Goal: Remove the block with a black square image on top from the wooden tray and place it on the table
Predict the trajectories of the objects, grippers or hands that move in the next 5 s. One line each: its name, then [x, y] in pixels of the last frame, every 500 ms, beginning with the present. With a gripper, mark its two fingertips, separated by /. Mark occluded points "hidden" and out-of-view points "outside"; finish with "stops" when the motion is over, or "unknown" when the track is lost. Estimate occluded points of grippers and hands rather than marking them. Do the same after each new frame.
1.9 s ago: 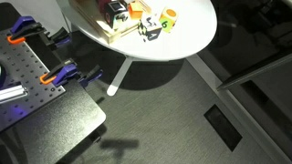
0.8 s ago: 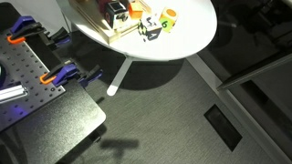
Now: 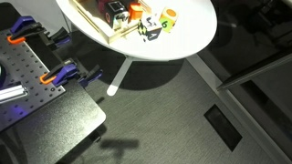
robot gripper: outside outside outside outside outside outside [108, 1]/[126, 5] [108, 2]/[127, 7] [108, 4]/[127, 10] [108, 6]/[127, 13] [109, 14]/[128, 22]

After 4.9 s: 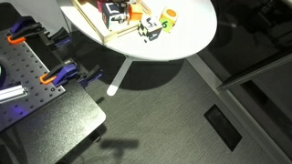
black block with square image: [114, 15] [115, 15] [118, 7] [130, 3] [149, 2] [163, 2] [165, 9] [161, 7] [158, 6] stops
robot gripper: [109, 14]/[128, 22] [111, 15]/[127, 22] [112, 7]/[128, 13] [123, 3]/[140, 8] [142, 2]/[158, 6] [156, 1]/[172, 6] [156, 9]/[173, 15] [152, 7]/[169, 10] [149, 7]/[167, 8] stops

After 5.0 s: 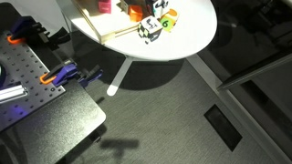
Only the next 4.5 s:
black block with square image: [158, 6] [158, 6] [158, 6] [159, 6] [160, 6] [164, 5] [162, 7] stops
robot gripper: [148, 6]/[167, 7] [147, 5]/[166, 6] [148, 5]/[167, 5] [148, 5]/[169, 6] [148, 5]/[171, 6] [153, 5]/[174, 3] [152, 6]/[169, 2] [148, 6]/[164, 0] outside outside

